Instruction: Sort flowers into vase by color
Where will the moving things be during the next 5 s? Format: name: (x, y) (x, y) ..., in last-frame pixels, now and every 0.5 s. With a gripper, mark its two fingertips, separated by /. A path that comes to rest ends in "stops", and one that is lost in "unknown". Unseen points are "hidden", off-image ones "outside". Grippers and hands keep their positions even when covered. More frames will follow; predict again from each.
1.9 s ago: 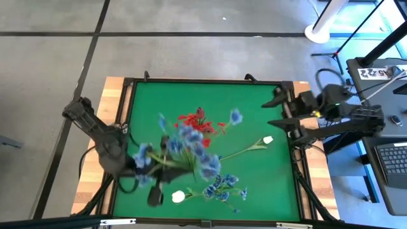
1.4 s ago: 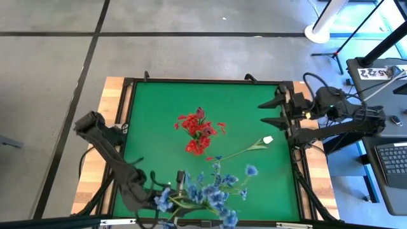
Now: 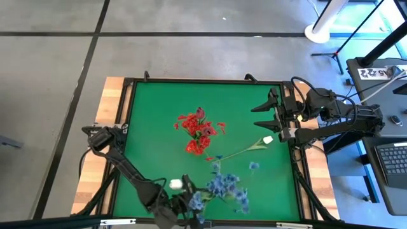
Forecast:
large blue flower bunch: (221, 191) (212, 200) stops
small blue flower bunch: (223, 188) (216, 191) stops
white tulip with leaves: (184, 188) (174, 198) (174, 192) (169, 195) (170, 194) hidden hidden hidden (182, 190) stops
robot's left gripper: (213, 190)/(215, 195) (201, 195)/(204, 208) (201, 184)/(205, 197) (195, 184)/(200, 197) (200, 186)/(204, 200) (194, 195)/(196, 210) (198, 187)/(201, 201) (202, 181)/(205, 191) (201, 183)/(203, 187) (188, 173)/(191, 181) (165, 161)/(167, 165)
robot's right gripper: (254, 124)/(252, 112) (254, 123)/(252, 112) (254, 123)/(252, 111) (254, 123)/(252, 111) (254, 123)/(252, 111) (254, 123)/(252, 112) (254, 123)/(251, 112) (248, 127)/(245, 116) (248, 127)/(245, 115) (249, 133)/(247, 123) (245, 145)/(244, 136)

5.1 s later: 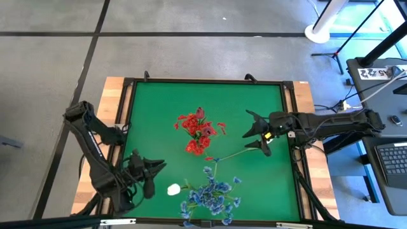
white tulip with long stem: (251, 148) (251, 148) (251, 148) (251, 148) (251, 148) (251, 148) (251, 148) (251, 148) (250, 146) (249, 137) (249, 119)
robot's left gripper: (164, 161)/(166, 164) (163, 156)/(164, 158) (164, 154)/(165, 155) (165, 153)/(166, 155) (165, 153)/(166, 154) (165, 156)/(168, 158) (165, 155)/(169, 159) (168, 159)/(172, 163) (169, 161)/(173, 164) (177, 164)/(180, 170) (176, 154)/(181, 163)
robot's right gripper: (245, 146)/(243, 138) (242, 145)/(240, 136) (241, 138)/(240, 129) (243, 137)/(242, 130) (243, 138)/(242, 131) (246, 141)/(246, 134) (248, 146)/(248, 139) (251, 152)/(250, 143) (250, 148)/(250, 145) (248, 136)/(248, 135) (262, 118)/(262, 118)

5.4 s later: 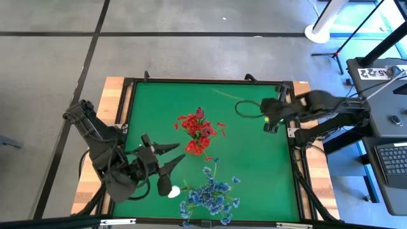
white tulip with long stem: (249, 104) (233, 112) (219, 130) (224, 138) (222, 143) (219, 145) (222, 140) (223, 141) (219, 144) (218, 142) (218, 140)
robot's left gripper: (180, 146)/(185, 155) (187, 127)/(193, 136) (189, 130)/(194, 138) (182, 130)/(186, 138) (181, 131)/(185, 138) (180, 134)/(184, 142) (185, 133)/(190, 140) (202, 135)/(205, 143) (209, 135)/(211, 141) (209, 135)/(209, 141) (211, 128)/(212, 134)
robot's right gripper: (262, 107)/(262, 107) (240, 115)/(240, 114) (231, 127)/(231, 126) (234, 134)/(234, 133) (233, 137)/(233, 136) (226, 147)/(226, 147) (227, 136)/(227, 136) (229, 137)/(229, 137) (229, 136)/(229, 136) (227, 134)/(227, 134) (224, 133)/(224, 133)

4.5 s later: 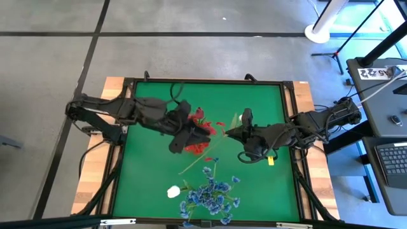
white tulip with long stem: (218, 142) (218, 140) (218, 135) (213, 134) (214, 131) (215, 128) (209, 118) (193, 142) (170, 184) (146, 193) (184, 183)
robot's left gripper: (209, 135)/(209, 141) (211, 128)/(212, 134) (215, 134)/(216, 140) (216, 137)/(217, 141) (215, 139)/(216, 139) (215, 137)/(215, 137) (212, 126)/(212, 126) (187, 150)/(187, 150) (176, 191)/(176, 191) (158, 201)/(158, 201) (192, 191)/(192, 191)
robot's right gripper: (227, 134)/(227, 134) (224, 133)/(224, 133) (221, 131)/(221, 131) (215, 130)/(215, 130) (216, 129)/(216, 128) (217, 131)/(215, 126) (244, 158)/(243, 142) (258, 163)/(254, 151) (267, 162)/(264, 154) stops

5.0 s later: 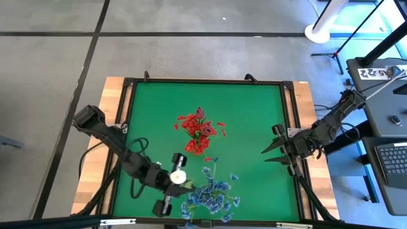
large blue flower bunch: (212, 198) (215, 199) (218, 200) (221, 199) (222, 199) (221, 199) (221, 199) (221, 199) (220, 201) stops
white tulip with long stem: (184, 183) (191, 187) (199, 192) (204, 186) (205, 179) (206, 176) (206, 173) (205, 173) (206, 173) (207, 171) (209, 170)
small blue flower bunch: (214, 190) (216, 190) (218, 190) (221, 190) (223, 190) (223, 190) (223, 190) (223, 190) (223, 192) stops
white tulip with leaves: (182, 191) hidden hidden hidden (187, 189) (187, 189) (187, 189) (187, 190) (187, 190) (189, 189) (191, 189)
robot's left gripper: (192, 191)/(192, 191) (203, 192)/(203, 192) (206, 195)/(206, 195) (207, 191)/(207, 191) (210, 182)/(210, 182) (210, 179)/(210, 179) (210, 180)/(210, 180) (211, 179)/(211, 179) (206, 181)/(206, 181) (211, 178)/(211, 178) (212, 177)/(212, 177)
robot's right gripper: (265, 161)/(262, 154) (265, 161)/(262, 154) (263, 163)/(261, 156) (263, 162)/(261, 155) (252, 158)/(250, 151) (230, 177)/(226, 169) (218, 190)/(213, 178) (211, 189)/(205, 175) (214, 185)/(209, 172) (209, 173)/(204, 160) (216, 183)/(208, 171)

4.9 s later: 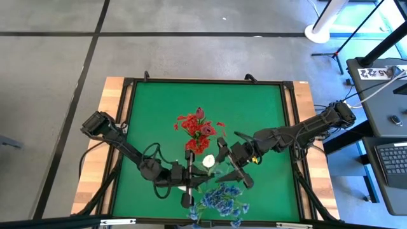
large blue flower bunch: (221, 203) (221, 203) (221, 204) (221, 203) (221, 202) (220, 203) (219, 204) (218, 204) (213, 204) (209, 205) (210, 205)
white tulip with long stem: (209, 170) (209, 169) (211, 171) (219, 167) (228, 164) (236, 173) (244, 185) (252, 198) (240, 204) (231, 209) (225, 212)
small blue flower bunch: (225, 194) (225, 194) (226, 195) (226, 196) (226, 198) (226, 198) (225, 199) (224, 200) (218, 200) (214, 198) (212, 200)
robot's left gripper: (213, 176)/(213, 176) (213, 174)/(213, 174) (214, 175)/(214, 175) (212, 177)/(212, 181) (203, 174)/(203, 185) (194, 170)/(195, 182) (187, 163)/(191, 172) (182, 166)/(186, 175) stops
robot's right gripper: (214, 181)/(207, 169) (214, 181)/(207, 168) (211, 176)/(209, 172) (214, 173)/(213, 173) (226, 167)/(226, 167) (244, 155)/(244, 155) (245, 183)/(245, 183) (252, 196)/(252, 196) (235, 204)/(235, 204) (230, 209)/(230, 209) (223, 213)/(223, 213)

